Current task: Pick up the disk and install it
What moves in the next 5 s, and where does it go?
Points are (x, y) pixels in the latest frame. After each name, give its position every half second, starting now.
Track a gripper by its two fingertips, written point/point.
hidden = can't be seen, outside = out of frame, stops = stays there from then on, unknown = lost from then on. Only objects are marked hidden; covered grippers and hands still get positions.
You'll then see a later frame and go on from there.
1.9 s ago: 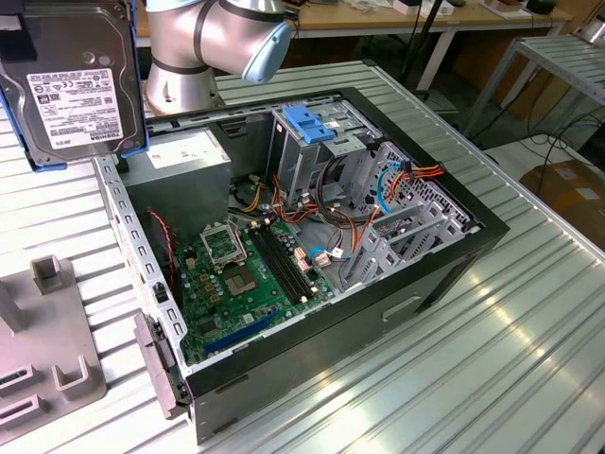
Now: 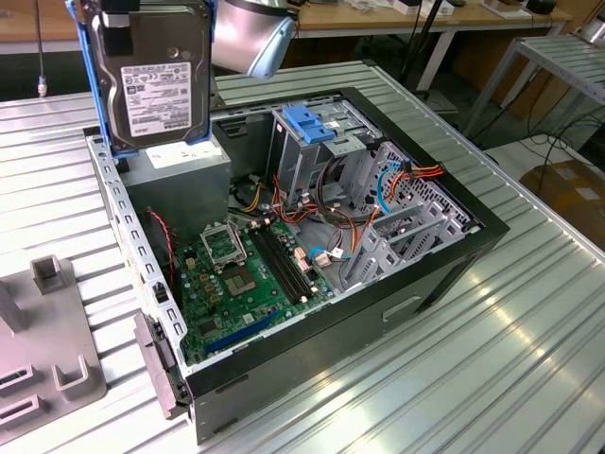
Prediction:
hard disk in blue caddy: (152, 74) (170, 73) (181, 74) (190, 75) (199, 77) (219, 79) (240, 80) (255, 80) (259, 80) stops
gripper: (116, 41)/(124, 56) (137, 39)/(146, 54) (149, 40)/(159, 55) (156, 43)/(166, 58) (167, 46)/(177, 60) (177, 47)/(188, 62) (226, 50)/(238, 64) stops

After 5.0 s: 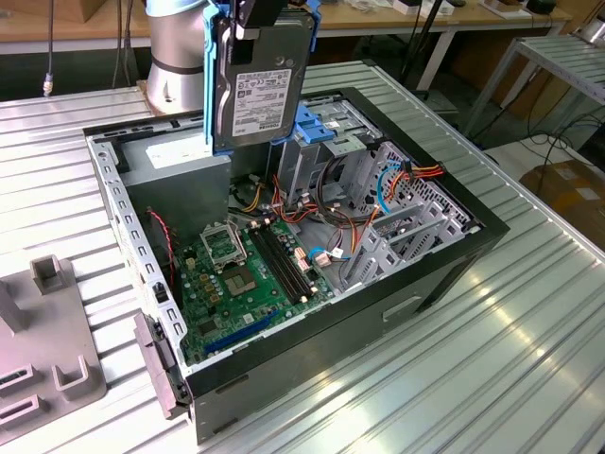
hard disk in blue caddy: (261, 80) (262, 82) (264, 84) (268, 89) (273, 94) (278, 100) (283, 105) (284, 107) stops
gripper: (230, 49)/(243, 63) (232, 51)/(244, 65) (234, 53)/(246, 67) (239, 59)/(252, 74) (244, 64)/(257, 79) (248, 69)/(261, 84) (253, 74)/(267, 90) (256, 77)/(271, 93) stops

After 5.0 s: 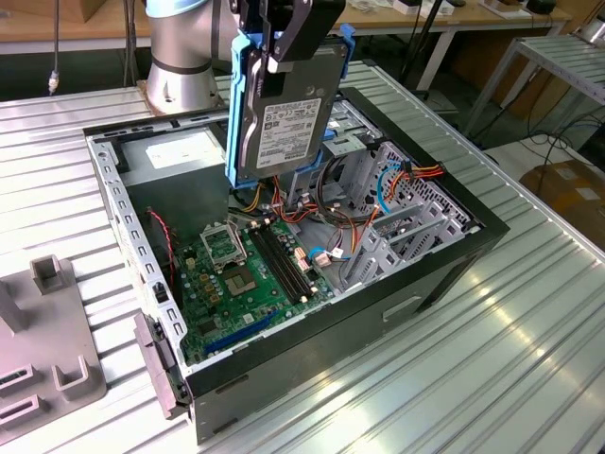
hard disk in blue caddy: (287, 110) (288, 111) (294, 117) (302, 126) (310, 136) (317, 137) (326, 136) (336, 133) (346, 131) stops
gripper: (258, 79)/(273, 95) (260, 81)/(274, 97) (265, 87)/(280, 104) (273, 96)/(289, 114) (281, 105)/(297, 124) (288, 106)/(305, 124) (301, 104)/(317, 122) (312, 102)/(329, 119) (323, 100)/(340, 117) stops

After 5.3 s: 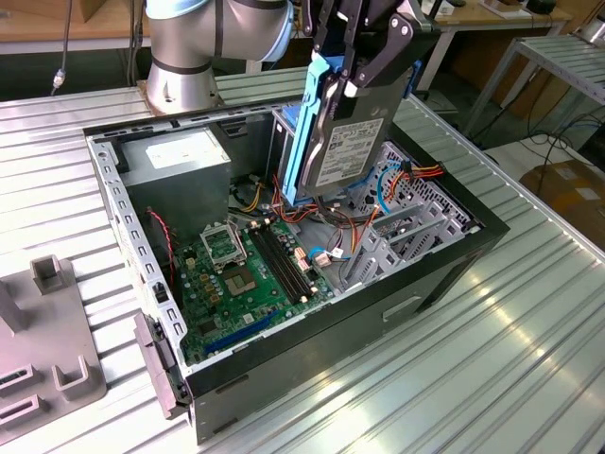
hard disk in blue caddy: (349, 131) (352, 135) (355, 138) (357, 140) (370, 144) (387, 147) (403, 151) (417, 154) (425, 159) (428, 164) (430, 168)
gripper: (326, 100)/(343, 117) (329, 104)/(347, 121) (334, 109)/(352, 126) (336, 110)/(354, 127) (351, 108)/(369, 125) (377, 110)/(395, 126) (395, 123)/(414, 140) (413, 127)/(431, 143) (420, 128)/(438, 144) (423, 134)/(441, 150) (425, 140)/(443, 155)

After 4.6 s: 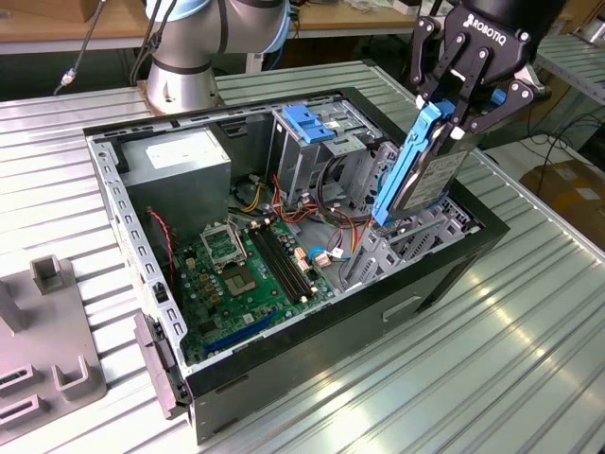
hard disk in blue caddy: (429, 165) (430, 169) (430, 172) (429, 174) (428, 176) (427, 178) (426, 180) (425, 183) (423, 186) (421, 191) (419, 195)
gripper: (423, 135)/(441, 151) (425, 140)/(443, 156) (426, 142)/(443, 158) (425, 146)/(442, 162) (424, 148)/(442, 164) (424, 150)/(442, 166) (423, 152)/(441, 168) (422, 155)/(440, 171) (421, 159)/(438, 174) (419, 163)/(436, 179) (417, 168)/(434, 184)

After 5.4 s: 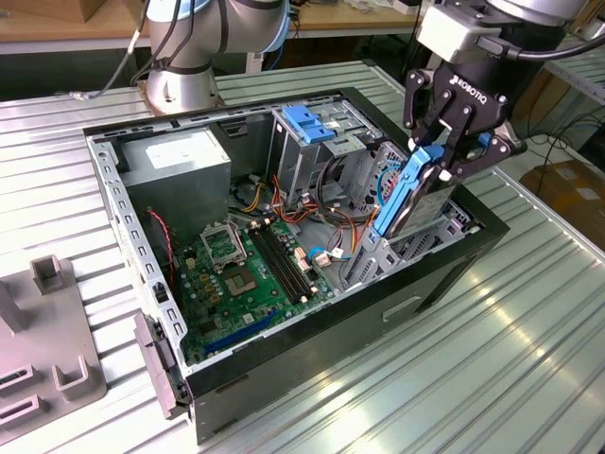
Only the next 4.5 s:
hard disk in blue caddy: (417, 199) (414, 204) (411, 209) (408, 215) (406, 220) (403, 226) (400, 232) (394, 243) (391, 248) (391, 248)
gripper: (415, 173)/(432, 189) (413, 179)/(429, 195) (411, 185)/(426, 201) (407, 192)/(423, 208) (404, 199)/(419, 214) (404, 199)/(419, 215) (404, 198)/(420, 215) (403, 197)/(422, 217) (405, 200)/(419, 214) (411, 206)/(415, 209)

